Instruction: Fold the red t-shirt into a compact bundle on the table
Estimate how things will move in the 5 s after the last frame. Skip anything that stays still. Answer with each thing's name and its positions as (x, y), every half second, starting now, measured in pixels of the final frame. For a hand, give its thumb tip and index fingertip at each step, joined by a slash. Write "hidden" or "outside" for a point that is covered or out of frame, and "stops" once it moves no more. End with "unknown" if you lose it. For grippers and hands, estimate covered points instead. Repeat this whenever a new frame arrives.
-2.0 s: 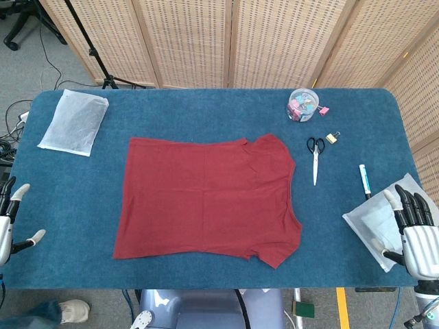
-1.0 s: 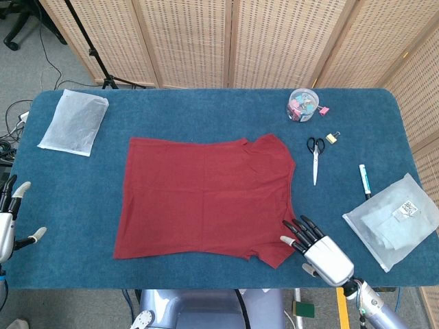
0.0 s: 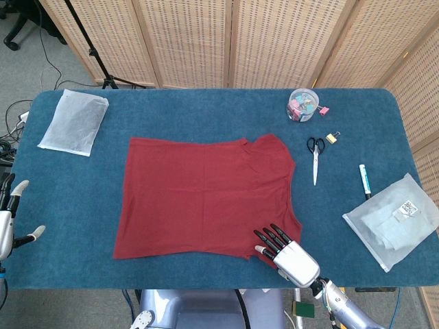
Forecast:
left robot hand: (45, 226)/(28, 181) (45, 226)/(29, 180) (46, 226)/(31, 181) (61, 232)/(53, 188) (93, 251)/(97, 219) (111, 260)/(118, 234) (115, 259)/(122, 235) (117, 252)/(124, 233) (118, 251)/(126, 239) (119, 251)/(125, 243) (119, 256)/(124, 250)
right robot hand: (279, 271)/(256, 247) (272, 265)/(255, 247) (269, 252)/(263, 245) (270, 253)/(264, 247) (271, 252)/(266, 247) (273, 249)/(268, 245) (274, 247)/(269, 244) (275, 246)/(271, 243) (277, 245)/(272, 242) (278, 244)/(273, 241) (276, 254)/(270, 252)

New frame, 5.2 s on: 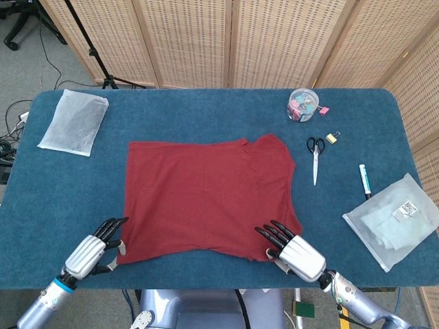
red t-shirt: (209, 199) (208, 220) (208, 244) (209, 252) (210, 245) (211, 231) (211, 223) (209, 219) (210, 215) (211, 213) (212, 212)
left robot hand: (119, 259)/(124, 254) (114, 278)/(120, 274) (107, 302)/(112, 300) (105, 307)/(111, 306) (109, 283)/(114, 279) (112, 239)/(118, 234) (115, 217)/(120, 213) (114, 209)/(119, 205) (116, 202)/(120, 198) (119, 198)/(123, 194) (122, 193)/(128, 179)
right robot hand: (274, 260)/(269, 258) (274, 292)/(269, 289) (287, 319)/(281, 316) (294, 323)/(288, 319) (292, 294)/(287, 290) (287, 244)/(282, 240) (278, 216)/(273, 211) (277, 198)/(273, 193) (282, 187)/(278, 182) (287, 182)/(283, 177) (289, 187)/(283, 164)

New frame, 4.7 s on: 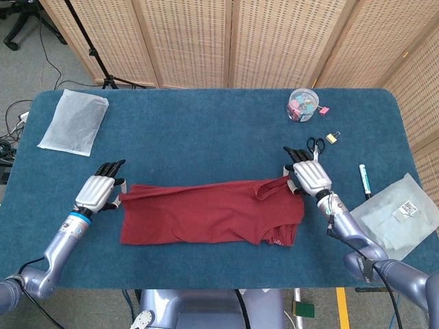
red t-shirt: (212, 212) (211, 212) (211, 212) (211, 212) (211, 212) (211, 212) (211, 213) (211, 213) (201, 210) (150, 200) (124, 195)
left robot hand: (121, 197)/(124, 193) (122, 191)/(130, 169) (123, 190)/(129, 161) (117, 193)/(123, 165) (121, 195)/(127, 171) (127, 198)/(133, 179) (130, 202)/(135, 188) (131, 202)/(133, 196) (111, 196)/(113, 190) (59, 184)/(59, 177) (39, 180)/(38, 172)
right robot hand: (288, 181)/(285, 175) (289, 191)/(281, 156) (298, 196)/(290, 151) (326, 221)/(322, 174) (336, 232)/(333, 186) (338, 236)/(336, 191) (338, 237)/(336, 191) (338, 237)/(335, 191) (337, 237)/(335, 192) stops

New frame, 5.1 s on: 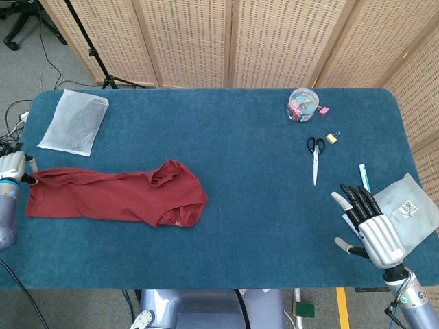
red t-shirt: (120, 195) (139, 195) (150, 195) (157, 195) stops
left robot hand: (37, 180)/(36, 172) (91, 179)/(92, 169) (131, 176)/(134, 166) (154, 178)/(157, 168) (167, 179)/(169, 171) (175, 181)/(178, 173) (177, 182)/(180, 145) (160, 207)/(168, 179) (158, 217)/(166, 200) (160, 214)/(165, 209) (160, 209)/(165, 207)
right robot hand: (335, 239)/(332, 193) (336, 239)/(334, 193) (337, 238)/(335, 191) (338, 236)/(337, 190) (339, 236)/(338, 189) stops

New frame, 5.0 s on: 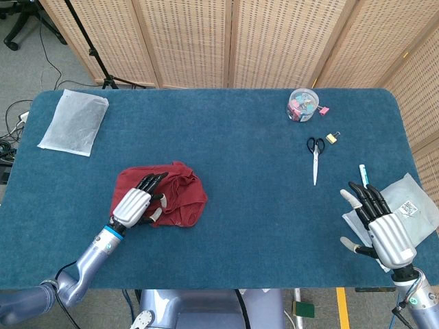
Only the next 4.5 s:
left robot hand: (160, 209)/(165, 207) (172, 211)/(175, 209) (182, 215)/(185, 212) (187, 223)/(196, 202) (174, 207)/(179, 168) (171, 205)/(171, 162) (175, 216)/(173, 174) (174, 213)/(172, 172) (171, 207)/(169, 164) (130, 197)/(128, 151)

